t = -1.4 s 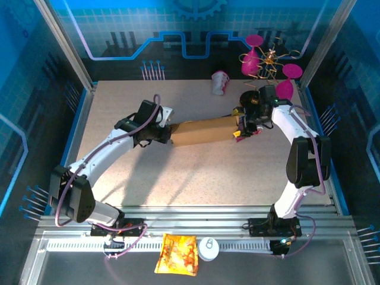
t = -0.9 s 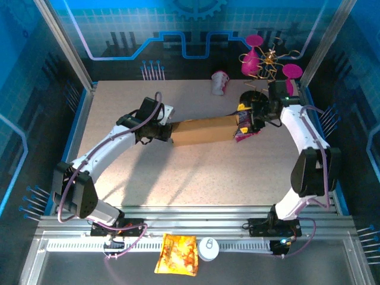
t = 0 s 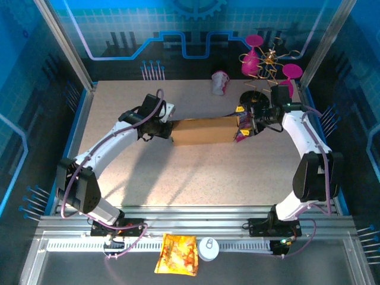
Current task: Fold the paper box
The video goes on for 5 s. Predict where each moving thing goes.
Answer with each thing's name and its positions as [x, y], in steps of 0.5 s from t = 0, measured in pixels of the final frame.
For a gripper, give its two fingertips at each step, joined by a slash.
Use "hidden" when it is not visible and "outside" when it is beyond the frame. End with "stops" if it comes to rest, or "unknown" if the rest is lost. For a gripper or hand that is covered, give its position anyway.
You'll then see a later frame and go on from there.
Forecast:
brown cardboard box: [204, 131] [204, 132] [204, 132] [203, 131] [202, 131] [202, 129] [202, 128] [202, 128] [202, 128] [202, 128] [196, 145]
robot's left gripper: [169, 131]/[169, 131] [169, 130]/[170, 131] [167, 131]/[171, 132] [164, 131]/[174, 129] [165, 127]/[170, 118] [169, 131]/[172, 120] [172, 129]/[173, 122] [172, 127]/[172, 124] [172, 127]/[173, 124] [172, 126]/[172, 124] [162, 155]/[163, 147]
robot's right gripper: [237, 112]/[241, 129] [236, 119]/[238, 132] [236, 120]/[238, 130] [236, 120]/[237, 130] [234, 119]/[236, 129] [234, 119]/[236, 128] [234, 118]/[235, 127] [233, 116]/[235, 128] [234, 119]/[236, 128] [234, 122]/[235, 128] [241, 118]/[246, 129]

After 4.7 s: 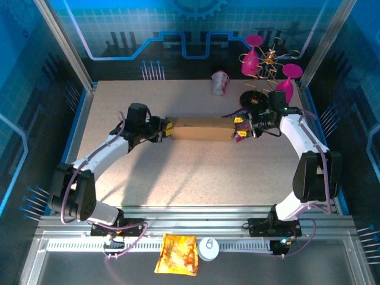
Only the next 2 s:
brown cardboard box: [201, 129] [193, 156] stops
robot's left gripper: [170, 129]/[171, 126] [161, 171]/[164, 162] [139, 144]/[149, 127] [109, 150]/[130, 143] [119, 139]/[138, 136]
robot's right gripper: [235, 122]/[238, 131] [241, 124]/[247, 135] [258, 117]/[275, 130] [258, 145]/[279, 149] [249, 135]/[269, 135]

